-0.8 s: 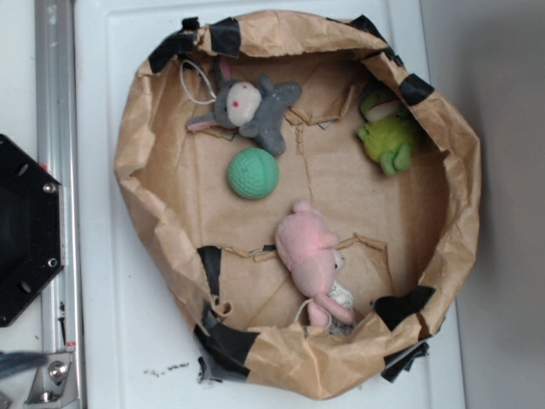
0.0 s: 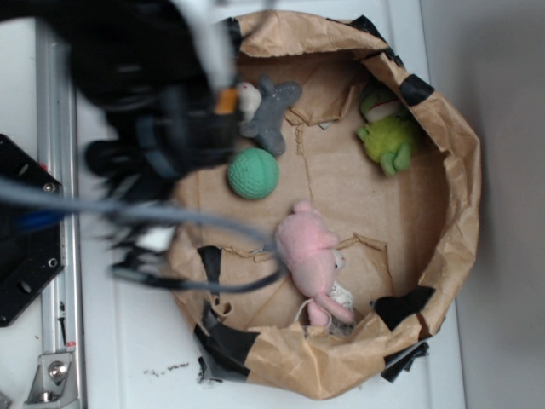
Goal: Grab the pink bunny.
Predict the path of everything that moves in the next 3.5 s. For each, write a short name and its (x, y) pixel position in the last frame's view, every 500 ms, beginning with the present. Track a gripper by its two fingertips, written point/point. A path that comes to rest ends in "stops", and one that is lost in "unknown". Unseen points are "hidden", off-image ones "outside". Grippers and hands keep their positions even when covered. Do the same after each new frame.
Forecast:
pink plush bunny: (310, 257) (310, 257) (307, 255) (307, 236) (311, 214) (305, 222) (302, 232) (289, 227)
black robot gripper: (149, 209)/(196, 166) (253, 246)/(312, 217) (280, 257)/(324, 233) (288, 246)/(315, 217) (302, 229)/(317, 193) (315, 235)/(327, 198) (318, 249)/(331, 205) (306, 248)/(319, 206)

